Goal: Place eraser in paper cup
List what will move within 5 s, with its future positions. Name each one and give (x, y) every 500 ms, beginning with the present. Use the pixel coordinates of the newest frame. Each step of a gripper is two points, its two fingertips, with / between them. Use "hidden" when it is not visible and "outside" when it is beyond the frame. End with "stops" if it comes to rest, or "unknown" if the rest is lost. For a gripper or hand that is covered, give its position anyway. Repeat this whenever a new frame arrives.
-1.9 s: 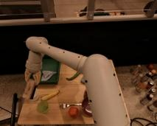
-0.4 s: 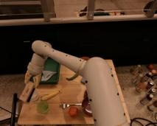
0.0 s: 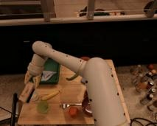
robot's right gripper: (31, 87)/(27, 85) (36, 89)/(23, 83) (38, 90)/(21, 81) (38, 89)/(21, 81) (39, 89)/(22, 80) (39, 88)/(22, 79) (37, 87)/(30, 83) (34, 85)/(33, 84) stops

